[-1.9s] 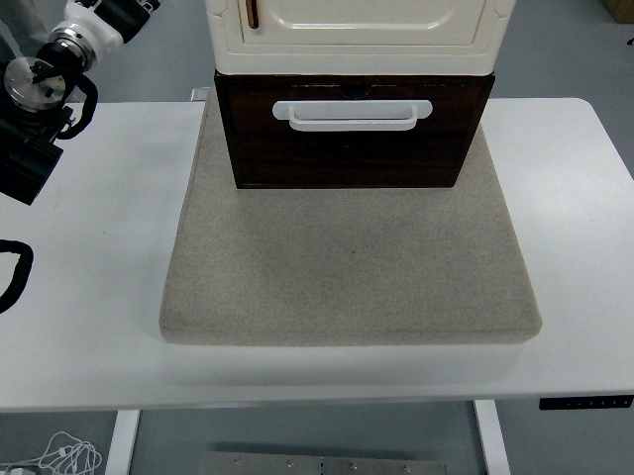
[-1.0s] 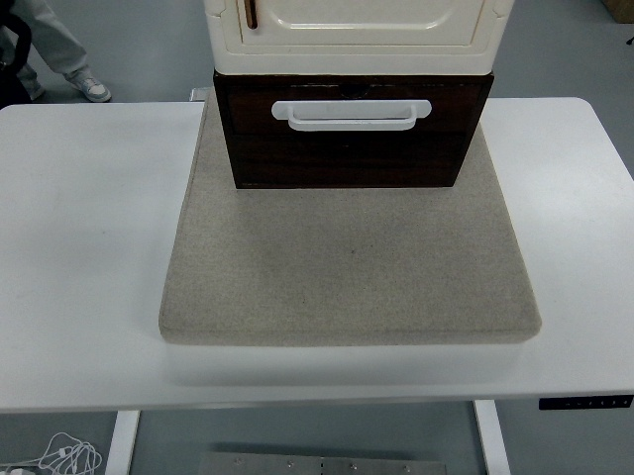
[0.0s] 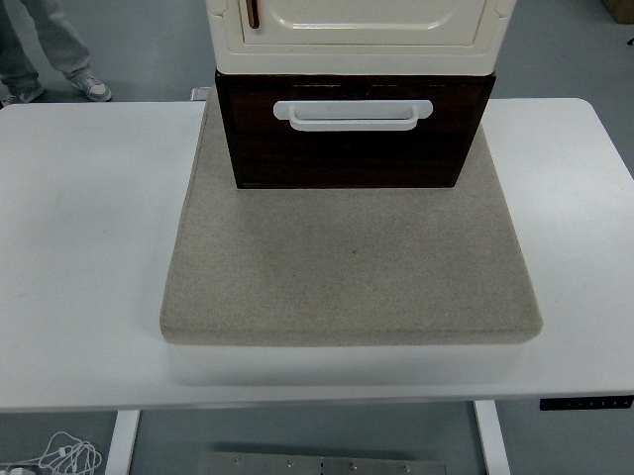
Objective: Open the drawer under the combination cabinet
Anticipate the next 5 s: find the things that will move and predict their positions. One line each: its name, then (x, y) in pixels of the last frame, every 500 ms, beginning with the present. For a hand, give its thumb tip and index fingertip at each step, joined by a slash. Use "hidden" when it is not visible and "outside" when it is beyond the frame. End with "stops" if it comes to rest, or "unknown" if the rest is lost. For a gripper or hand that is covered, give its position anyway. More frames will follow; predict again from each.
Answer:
black and white robot hand: outside outside outside (335, 164)/(347, 90) (318, 169)/(318, 102) (328, 176)/(323, 111) (332, 176)/(324, 112) (334, 177)/(325, 114) (334, 179)/(325, 116) stops

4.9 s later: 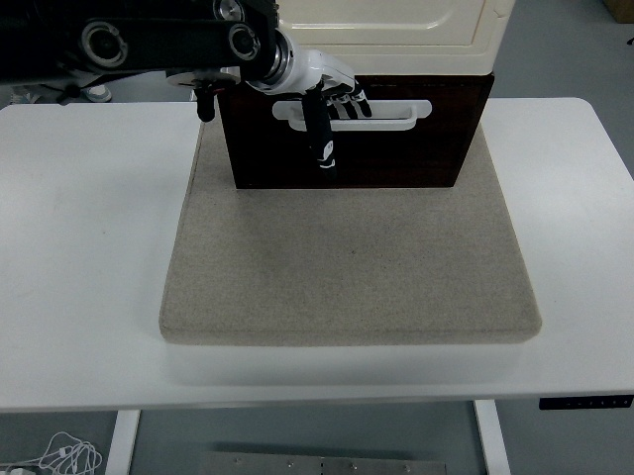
dark wooden drawer with white handle: (354, 112) (354, 113) (355, 116) (355, 120) (356, 124) (357, 127) (358, 130) (358, 132) (358, 135) stops
black and white robot hand: (330, 180)/(321, 118) (334, 182)/(325, 121) (339, 187)/(332, 125) (344, 196)/(339, 133) (349, 203)/(345, 141) (351, 211)/(349, 148) (351, 217)/(352, 154) (351, 221)/(354, 159) (348, 229)/(353, 165) (345, 236)/(354, 172) (372, 232)/(385, 161)

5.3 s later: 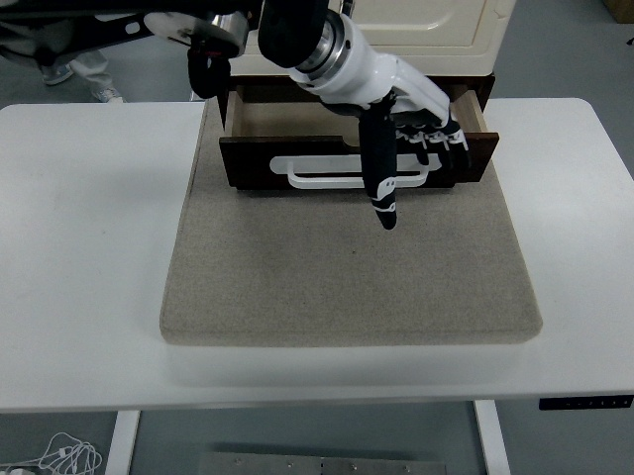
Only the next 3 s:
robot's left hand: (417, 188) outside outside outside outside outside outside

